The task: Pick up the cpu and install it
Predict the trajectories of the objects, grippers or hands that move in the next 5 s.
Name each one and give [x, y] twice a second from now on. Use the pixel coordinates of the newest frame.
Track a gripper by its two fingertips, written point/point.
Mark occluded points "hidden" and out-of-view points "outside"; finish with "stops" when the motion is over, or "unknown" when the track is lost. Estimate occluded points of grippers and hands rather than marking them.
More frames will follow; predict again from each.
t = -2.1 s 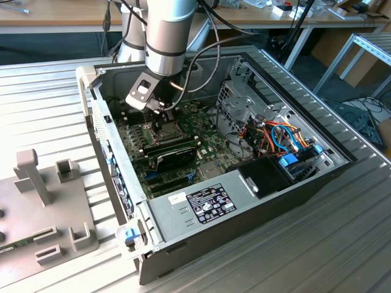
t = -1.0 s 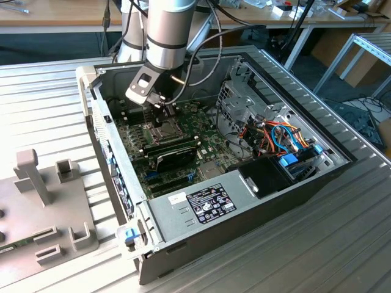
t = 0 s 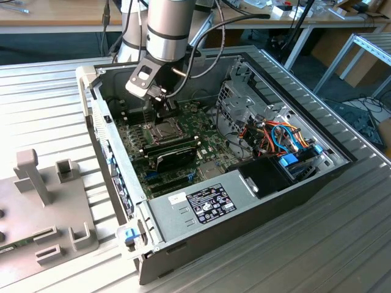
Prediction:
gripper: [158, 121]/[157, 119] [158, 121]/[157, 119] [159, 120]/[158, 119] [162, 120]/[161, 118] [167, 119]/[166, 117] [168, 119]/[166, 117] [168, 116]/[167, 114] [169, 111]/[168, 110] stops

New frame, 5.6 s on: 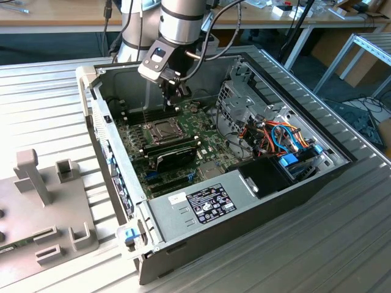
gripper: [167, 110]/[166, 109] [161, 112]/[159, 110] [157, 113]/[156, 111] [154, 114]/[152, 112] [150, 114]/[148, 112] [147, 112]/[146, 110] [145, 111]/[144, 109] [143, 111]/[142, 109] [141, 111]/[140, 109] [139, 112]/[138, 110] [137, 110]/[136, 108]

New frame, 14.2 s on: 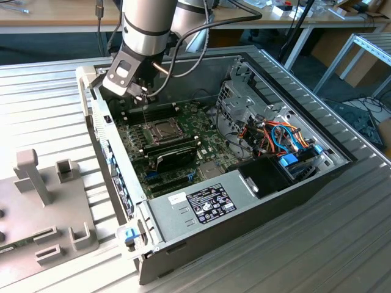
gripper: [134, 105]/[134, 105] [136, 106]/[136, 106] [137, 107]/[137, 107] [138, 107]/[138, 107] [139, 108]/[139, 108] [140, 109]/[140, 109] [141, 109]/[140, 109] stops

